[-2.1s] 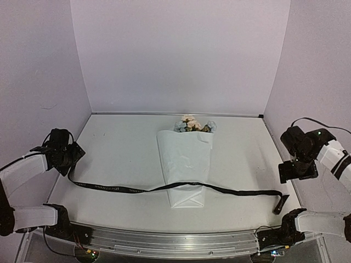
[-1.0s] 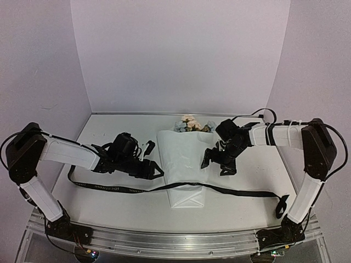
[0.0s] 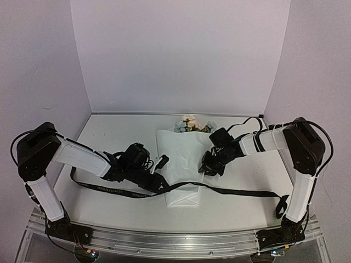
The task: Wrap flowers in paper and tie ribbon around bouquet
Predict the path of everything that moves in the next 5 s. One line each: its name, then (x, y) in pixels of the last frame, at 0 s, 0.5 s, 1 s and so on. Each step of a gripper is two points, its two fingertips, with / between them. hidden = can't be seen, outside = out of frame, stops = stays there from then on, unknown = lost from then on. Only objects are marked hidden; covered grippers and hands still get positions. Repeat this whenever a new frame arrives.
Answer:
paper-wrapped flower bouquet: (183, 159) (181, 156) (179, 152) (180, 151) (180, 150) (180, 150) (180, 150) (180, 149) (181, 150) (182, 152) (183, 154)
black printed ribbon: (180, 188) (181, 189) (181, 190) (181, 190) (182, 191) (182, 191) (183, 193) (185, 196) (184, 193) stops
robot's left gripper: (167, 189)/(170, 190) (170, 193)/(170, 193) (169, 203)/(169, 203) (169, 209)/(169, 209) (160, 190)/(169, 195) (161, 196)/(171, 203) (169, 206)/(169, 206) (168, 210)/(168, 210) (164, 198)/(170, 203) (153, 189)/(165, 196) (115, 197)/(130, 195)
robot's right gripper: (199, 171)/(202, 173) (198, 167)/(198, 167) (196, 157)/(196, 157) (198, 156)/(198, 156) (198, 158)/(198, 158) (198, 158)/(198, 158) (198, 158)/(198, 158) (197, 155)/(197, 155) (198, 155)/(198, 155) (198, 157)/(198, 157) (199, 159)/(199, 159)

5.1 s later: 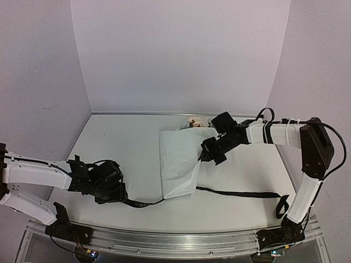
paper-wrapped flower bouquet: (184, 155) (186, 167) (187, 175) stops
black printed ribbon: (184, 192) (185, 194) (188, 197) (188, 197) (188, 197) (188, 197) (187, 197) (186, 196) (183, 195) (177, 189) (173, 186)
robot's left gripper: (111, 198)/(127, 196) (107, 191)/(119, 188) (110, 184)/(120, 180) (97, 182)/(111, 176) (91, 178)/(104, 172) (92, 180)/(105, 174) (76, 178)/(88, 167) (77, 175)/(86, 165) (84, 163)/(84, 162) (80, 138)/(80, 138) (80, 134)/(80, 134)
robot's right gripper: (199, 160)/(199, 160) (203, 175)/(203, 175) (203, 184)/(209, 192) (243, 189)/(259, 198) (268, 197)/(282, 208) (270, 210)/(278, 217) (274, 205)/(274, 205) (270, 191)/(270, 191) (259, 182)/(259, 182) (230, 179)/(230, 179) (215, 171)/(215, 171)

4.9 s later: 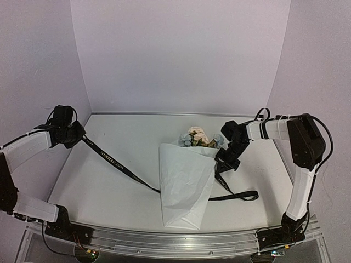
paper-wrapped flower bouquet: (188, 175) (184, 172) (184, 172) (184, 172) (182, 172) (182, 172) (180, 169) stops
black printed ribbon: (174, 187) (171, 183) (171, 181) (174, 180) (174, 179) (178, 175) (177, 167) (182, 170) (186, 171) (190, 173) (197, 175)
robot's left gripper: (80, 135)/(80, 135) (80, 129)/(80, 129) (81, 123)/(81, 123) (82, 125)/(82, 125) (65, 131)/(65, 131) (77, 133)/(78, 133) (71, 117)/(71, 117) (123, 119)/(123, 119) (192, 147)/(192, 147) (211, 159)/(211, 159) (234, 176)/(234, 176)
robot's right gripper: (217, 173)/(217, 173) (211, 162)/(211, 162) (224, 153)/(224, 153) (252, 137)/(252, 137) (270, 133)/(270, 133) (282, 129)/(282, 129) (286, 130)/(286, 130) (273, 144)/(273, 144) (238, 171)/(238, 171) (227, 177)/(227, 177) (249, 159)/(249, 159)

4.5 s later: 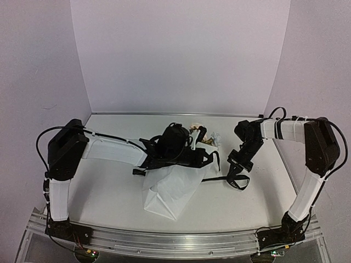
black printed ribbon: (190, 173) (197, 175) (204, 178) (204, 179) (204, 181) (203, 182) (205, 182) (206, 183) (208, 187) (213, 190) (214, 190)
robot's left gripper: (212, 161)/(212, 161) (234, 177)/(234, 177) (227, 177)/(235, 180) (215, 149)/(229, 154) (144, 170)/(158, 176) (142, 191)/(155, 200) (143, 191)/(151, 197) (152, 194)/(152, 194) (165, 203)/(165, 203) (174, 208)/(174, 208) (180, 209)/(180, 209)
robot's right gripper: (229, 176)/(229, 176) (249, 158)/(249, 158) (249, 162)/(249, 162) (242, 154)/(250, 160) (227, 173)/(244, 178) (204, 188)/(213, 190) (189, 192)/(194, 193) (175, 197)/(178, 198) (179, 202)/(183, 203) (193, 201)/(205, 203) (198, 174)/(211, 180)

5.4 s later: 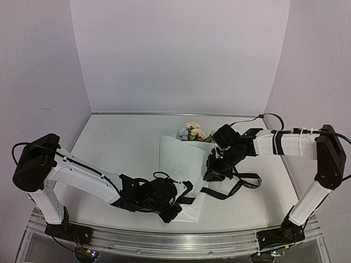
black printed ribbon: (214, 190) (215, 191) (216, 191) (216, 190) (215, 189) (214, 188) (210, 185) (210, 184) (211, 182) (212, 179) (213, 177)
robot's left gripper: (180, 210)/(180, 210) (178, 201)/(183, 207) (179, 203)/(180, 204) (184, 199)/(185, 201) (185, 198)/(187, 199) (187, 196)/(189, 197) (189, 191)/(191, 192) (192, 187)/(194, 189) (187, 184)/(190, 186) (184, 184)/(187, 185) (184, 184)/(187, 186)
robot's right gripper: (205, 178)/(207, 179) (207, 179)/(207, 179) (209, 178)/(209, 178) (210, 179)/(219, 181) (213, 189)/(226, 187) (221, 200)/(232, 197) (238, 192)/(238, 192) (259, 187)/(259, 187) (252, 161)/(252, 161) (252, 156)/(254, 156) (253, 168)/(266, 169)

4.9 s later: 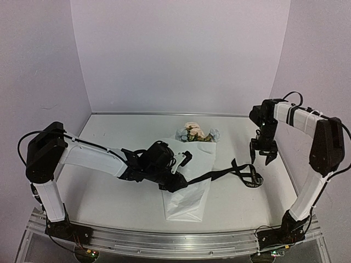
black printed ribbon: (213, 177) (213, 179) (213, 180) (213, 181) (211, 180) (209, 179) (206, 178) (202, 176) (200, 175) stops
robot's left gripper: (184, 184)/(187, 186) (185, 184)/(187, 186) (184, 184)/(187, 185) (184, 181)/(185, 182) (193, 169)/(197, 172) (198, 164)/(202, 168) (183, 162)/(188, 165) (175, 162)/(181, 167) (173, 152)/(183, 160) (158, 161)/(168, 168) (160, 176)/(170, 185)
robot's right gripper: (253, 163)/(266, 164) (255, 181)/(267, 182) (260, 183)/(263, 184) (269, 186)/(269, 186) (257, 167)/(257, 167) (251, 154)/(251, 154) (222, 144)/(222, 144) (202, 141)/(202, 141) (193, 138)/(193, 138) (193, 146)/(196, 148) (190, 150)/(204, 153)

